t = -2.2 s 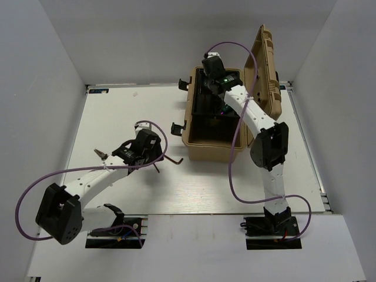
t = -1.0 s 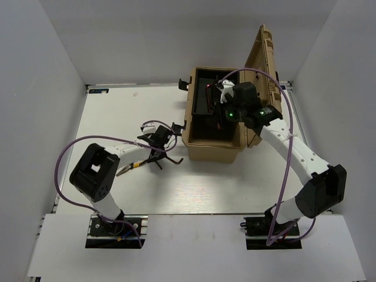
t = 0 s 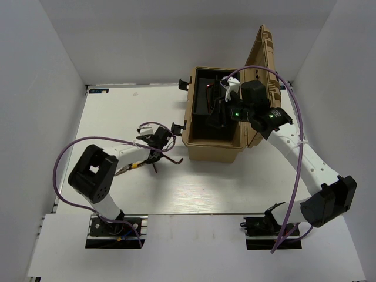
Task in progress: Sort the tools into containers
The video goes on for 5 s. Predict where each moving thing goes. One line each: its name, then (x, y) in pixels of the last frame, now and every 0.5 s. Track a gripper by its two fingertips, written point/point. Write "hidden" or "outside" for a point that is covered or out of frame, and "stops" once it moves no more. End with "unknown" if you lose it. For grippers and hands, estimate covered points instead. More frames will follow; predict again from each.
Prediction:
small dark hex key: (152, 161) (155, 139) (188, 93) hidden hidden (201, 98) stops
robot's left gripper: (150, 158)/(150, 158) (148, 142)/(148, 142) (191, 75)/(191, 75) (209, 87)/(209, 87) (200, 84)/(210, 85) (103, 128)/(117, 121) (90, 153)/(100, 147) (95, 152)/(106, 147) stops
robot's right gripper: (206, 121)/(211, 119) (205, 124)/(210, 121) (213, 121)/(213, 121) (222, 121)/(222, 121) (211, 131)/(215, 127) (167, 146)/(167, 145) (155, 152)/(159, 146) (161, 154)/(165, 148) (165, 158)/(167, 154) (166, 158)/(167, 158) (165, 164)/(165, 163)

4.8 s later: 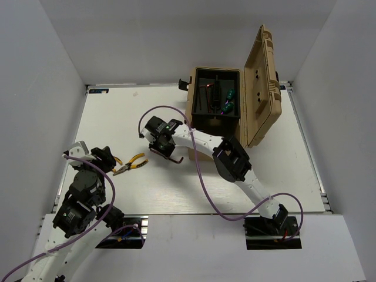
large brown hex key: (167, 156) (158, 155) (161, 120) (195, 94) (206, 93) (205, 96) (205, 98) stops
robot's left gripper: (95, 151)/(107, 146) (95, 151)/(107, 146) (99, 149)/(108, 146) (99, 149)/(109, 146) (101, 149)/(112, 146) (102, 149)/(112, 145) (110, 147)/(115, 146) (109, 147)/(118, 145) (109, 147)/(118, 145) (110, 147)/(118, 145) (112, 147)/(127, 144)
robot's right gripper: (166, 158)/(166, 158) (159, 161)/(159, 161) (154, 122)/(154, 122) (206, 83)/(206, 83) (206, 85)/(206, 85) (202, 90)/(208, 88) (201, 133)/(202, 123) (205, 148)/(208, 133) (205, 148)/(205, 145) (213, 151)/(213, 148) (215, 159)/(215, 141)

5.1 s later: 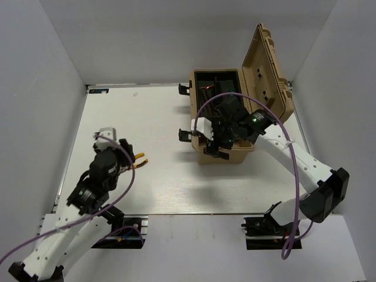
yellow-handled pliers: (130, 164) (130, 164) (130, 164) (132, 164) (139, 162) (151, 149) (190, 109) (208, 115) (217, 132) (223, 143) (223, 143)
robot's left gripper: (117, 146)/(131, 145) (143, 144)/(149, 145) (131, 152)/(141, 153) (132, 156)/(141, 157) (137, 154)/(139, 154) (143, 135)/(145, 135) (181, 94)/(182, 95) (207, 109)/(208, 110) (198, 111)/(198, 111) (121, 150)/(134, 143) (108, 160)/(118, 153)
robot's right gripper: (213, 156)/(214, 136) (195, 137)/(196, 132) (193, 142)/(195, 136) (196, 141)/(199, 135) (198, 143)/(200, 136) (204, 137)/(204, 137) (215, 121)/(215, 121) (225, 116)/(225, 116) (226, 116)/(226, 116) (221, 125)/(221, 124) (217, 129)/(218, 129)

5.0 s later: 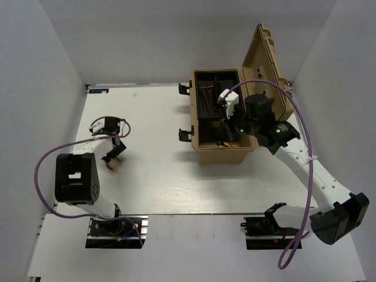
yellow-handled pliers: (108, 159) (109, 152) (117, 141) (173, 102) (212, 120) (217, 142) (217, 143) (217, 143) (217, 143) (217, 143) hidden
tan toolbox with hinged lid: (237, 103) (237, 103) (237, 103) (237, 103) (237, 103) (237, 103) (237, 103) (237, 103) (235, 104) (230, 105) (223, 110)
robot's left gripper: (109, 160)/(118, 153) (113, 154)/(115, 152) (125, 141)/(126, 140) (170, 115)/(171, 115) (204, 129)/(205, 130) (212, 130)/(214, 135) (208, 121)/(208, 121) (158, 130)/(171, 136) (147, 131)/(161, 135) (148, 134)/(163, 138) (149, 135)/(164, 138)
robot's right gripper: (217, 130)/(218, 129) (216, 130)/(217, 129) (213, 134)/(221, 125) (223, 125)/(223, 125) (257, 101)/(257, 101) (256, 103)/(257, 102) (231, 117)/(231, 117) (260, 47)/(260, 47) (320, 43)/(320, 43) (269, 82)/(269, 82) (246, 83)/(246, 83)

